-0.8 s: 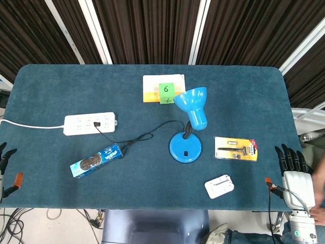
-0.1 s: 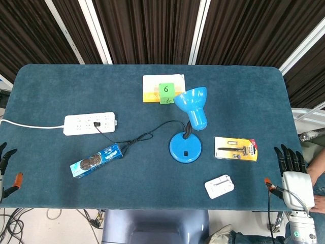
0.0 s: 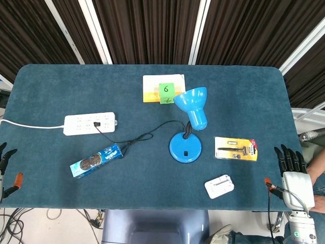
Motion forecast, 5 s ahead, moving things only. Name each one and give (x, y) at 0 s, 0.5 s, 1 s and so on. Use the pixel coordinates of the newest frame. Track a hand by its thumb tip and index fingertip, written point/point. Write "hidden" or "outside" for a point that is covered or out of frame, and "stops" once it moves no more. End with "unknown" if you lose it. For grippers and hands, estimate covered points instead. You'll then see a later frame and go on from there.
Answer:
right robot hand: (266, 178)/(275, 147) (255, 178)/(257, 150) (234, 169)/(228, 145) (210, 167)/(200, 147) (197, 171)/(188, 152) (193, 171)/(185, 153) (194, 171)/(185, 153) (195, 172)/(185, 154) (195, 173)/(185, 154) (194, 174)/(185, 155) (198, 168)/(189, 149)

